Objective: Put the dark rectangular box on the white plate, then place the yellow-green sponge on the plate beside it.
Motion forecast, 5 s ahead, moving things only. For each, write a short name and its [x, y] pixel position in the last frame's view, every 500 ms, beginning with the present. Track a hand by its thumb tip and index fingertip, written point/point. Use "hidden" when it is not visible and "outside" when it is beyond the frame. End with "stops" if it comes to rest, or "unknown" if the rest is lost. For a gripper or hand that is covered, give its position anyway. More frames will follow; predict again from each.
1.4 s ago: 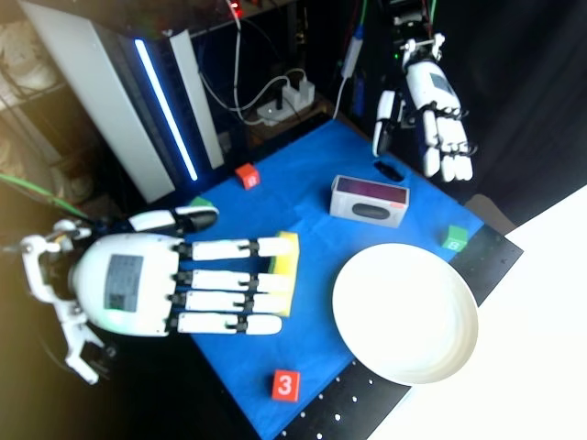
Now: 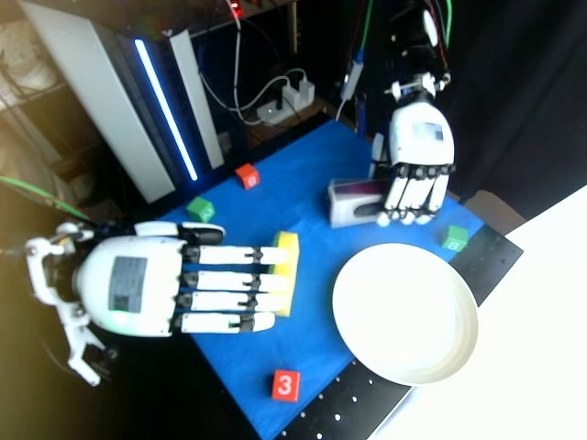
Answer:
dark rectangular box: [367, 202] [398, 226] [430, 250] [448, 277] [418, 306] [415, 307] stops
yellow-green sponge: [283, 273] [283, 273] [283, 273] [283, 273] [283, 273] [283, 273] [283, 273] [283, 273] [283, 273] [294, 266] [347, 254]
left robot hand: [223, 235]/[287, 256] [230, 236]/[294, 254] [237, 237]/[301, 253] [243, 237]/[307, 252] [245, 236]/[310, 252] [243, 239]/[310, 256] [242, 242]/[310, 260] [246, 248]/[317, 272] [257, 258]/[322, 278] [271, 260]/[315, 269] [321, 248]/[369, 254]
right robot hand: [372, 183]/[382, 223] [398, 205]/[417, 242] [423, 227]/[451, 261] [441, 246]/[482, 280] [428, 245]/[489, 284] [399, 204]/[460, 235] [369, 164]/[431, 187] [352, 135]/[425, 145] [346, 126]/[430, 128] [344, 128]/[426, 131] [342, 130]/[425, 134]

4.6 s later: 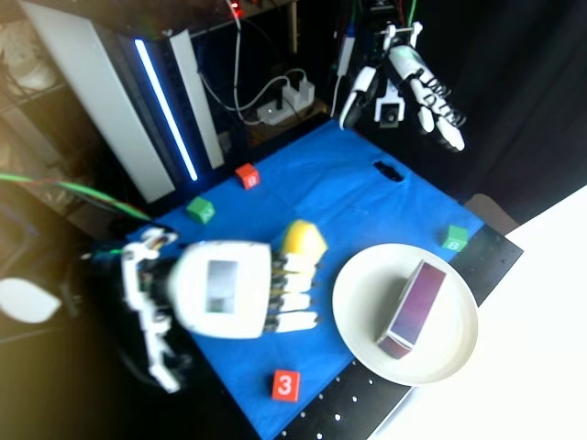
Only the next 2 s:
yellow-green sponge: [297, 264] [360, 251] [365, 279] [365, 290] [361, 290]
left robot hand: [273, 259]/[313, 267] [333, 246]/[382, 250] [347, 237]/[436, 260] [338, 225]/[449, 247] [316, 213]/[436, 219]

